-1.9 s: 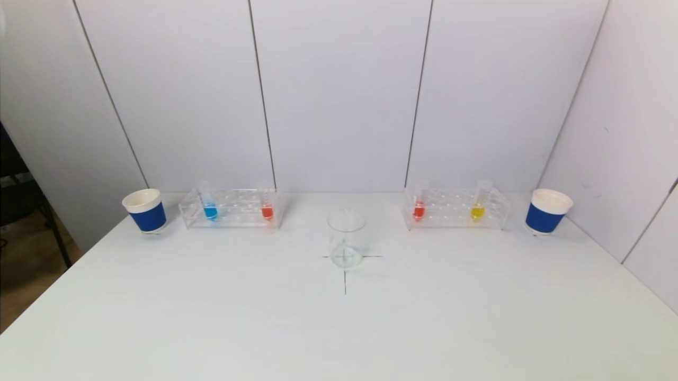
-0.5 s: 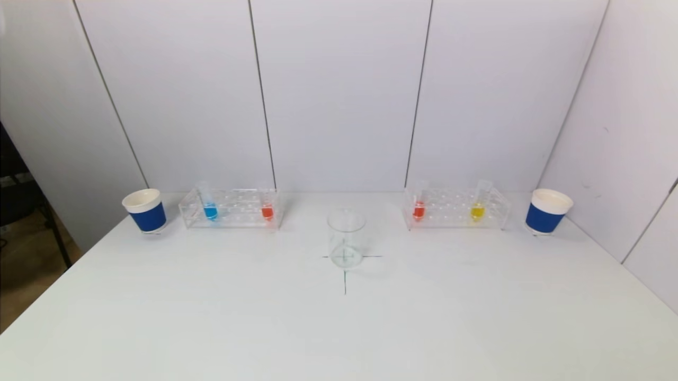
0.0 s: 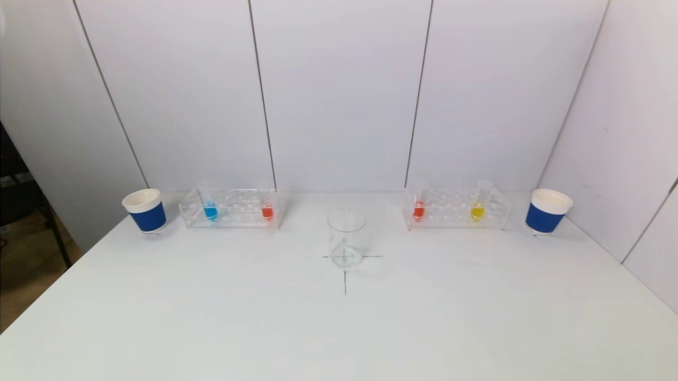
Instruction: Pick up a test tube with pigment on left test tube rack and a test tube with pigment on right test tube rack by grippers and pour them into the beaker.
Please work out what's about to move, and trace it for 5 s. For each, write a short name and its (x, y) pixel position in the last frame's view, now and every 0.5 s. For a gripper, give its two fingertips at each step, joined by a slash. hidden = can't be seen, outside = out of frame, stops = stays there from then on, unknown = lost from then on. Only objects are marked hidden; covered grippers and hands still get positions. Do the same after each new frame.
robot's left gripper: outside outside outside/(61, 187) (83, 163)/(146, 163) (124, 166)/(174, 166) (147, 177)/(191, 178) (162, 186)/(202, 188) (165, 188)/(204, 190) (169, 186)/(207, 188) (173, 184)/(210, 186) (175, 184)/(211, 186)

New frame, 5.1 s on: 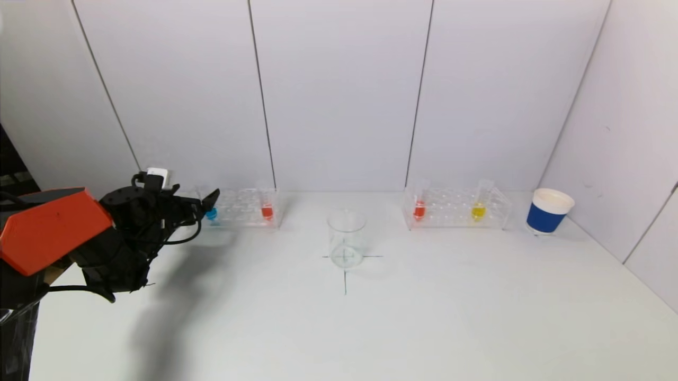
test tube with blue pigment: (208, 201) (208, 201) (208, 201) (208, 201) (208, 201) (208, 201) (208, 201) (208, 201) (207, 200) (206, 195) (201, 170)
robot's left gripper: (177, 183)/(213, 186) (186, 181)/(223, 184) (187, 181)/(224, 183) (186, 180)/(224, 183) (185, 182)/(223, 184) (185, 183)/(223, 185) (186, 182)/(221, 185) (198, 182)/(208, 183) (199, 182)/(207, 183) (197, 178)/(206, 179) (190, 152)/(200, 152)

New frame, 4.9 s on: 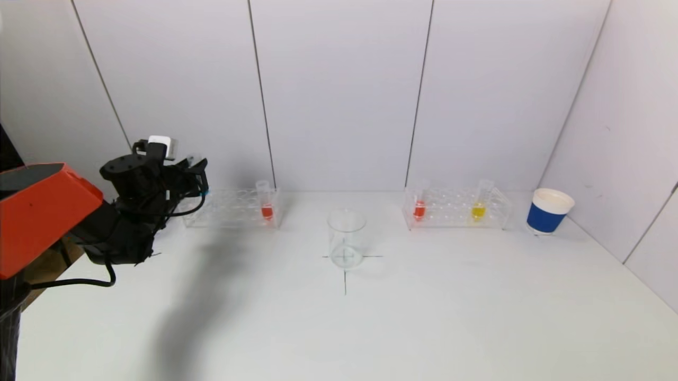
test tube with blue pigment: (200, 175) (207, 138) (247, 113) (296, 119) (320, 143) (335, 163) (336, 173) (333, 179) (332, 183) (331, 188) (329, 192)
robot's left gripper: (191, 156)/(200, 157) (197, 116)/(207, 116) (239, 87)/(248, 89) (293, 89)/(302, 92) (331, 114)/(339, 120) (345, 144)/(350, 152) (351, 153)/(353, 163) (347, 161)/(348, 172) (346, 170)/(346, 181) (343, 179)/(342, 190) (339, 183)/(337, 193)

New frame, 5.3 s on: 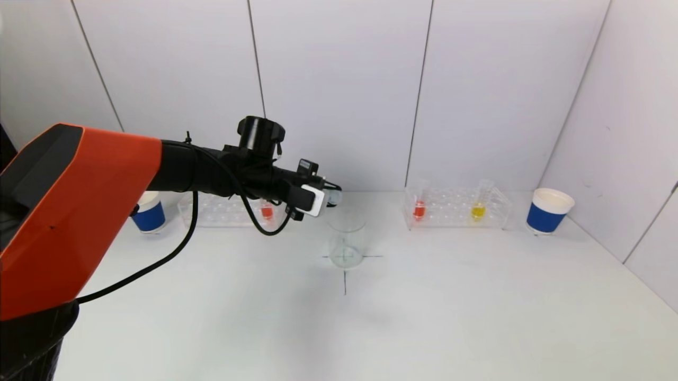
test tube with blue pigment: (327, 195) (329, 191) (329, 193) (329, 191) (332, 192) (331, 192) (331, 192) (331, 185) (332, 165) (325, 127) (291, 80)
robot's left gripper: (339, 185)/(336, 195) (342, 181)/(339, 191) (343, 184)/(339, 193) (342, 181)/(337, 190) (345, 183)/(340, 191) (343, 183)/(337, 191) (342, 183)/(336, 191) (342, 177)/(337, 186) (345, 156)/(342, 167) (340, 120)/(341, 132) (301, 55)/(310, 64)

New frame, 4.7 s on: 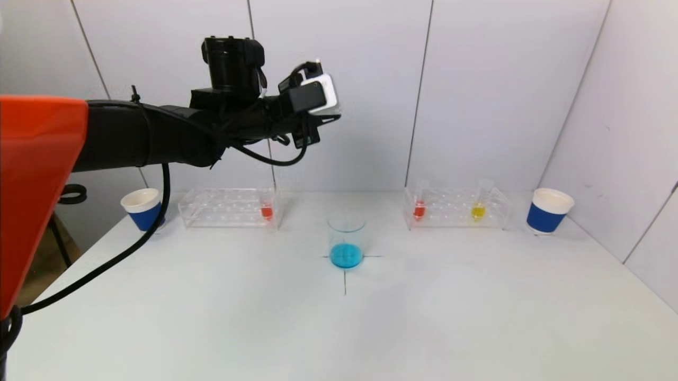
test tube with blue pigment: (322, 113) (269, 72) (190, 67) (131, 73) (106, 99) (93, 126) (101, 145) (117, 161) (133, 178) (138, 184) (140, 187)
robot's left gripper: (335, 96)/(338, 108) (273, 38)/(285, 45) (191, 32)/(204, 36) (116, 34)/(131, 34) (90, 67)/(104, 66) (73, 97)/(86, 96) (85, 122)/(97, 121) (103, 139)/(115, 137) (121, 156)/(132, 155) (129, 162)/(139, 160) (130, 164)/(140, 163)

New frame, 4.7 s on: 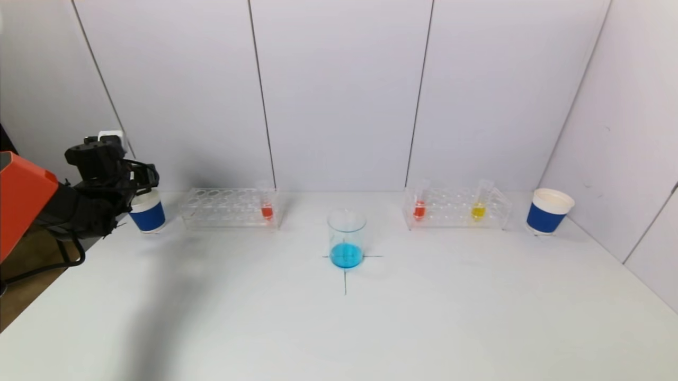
test tube with blue pigment: (140, 186) (140, 188) (141, 189) (143, 194) (145, 198) stops
robot's left gripper: (130, 163)/(140, 162) (130, 165)/(140, 164) (130, 167)/(140, 166) (130, 167)/(140, 166) (122, 166)/(146, 163) (107, 163)/(153, 157) (89, 135)/(142, 131) (55, 136)/(124, 131) outside/(51, 197) outside outside

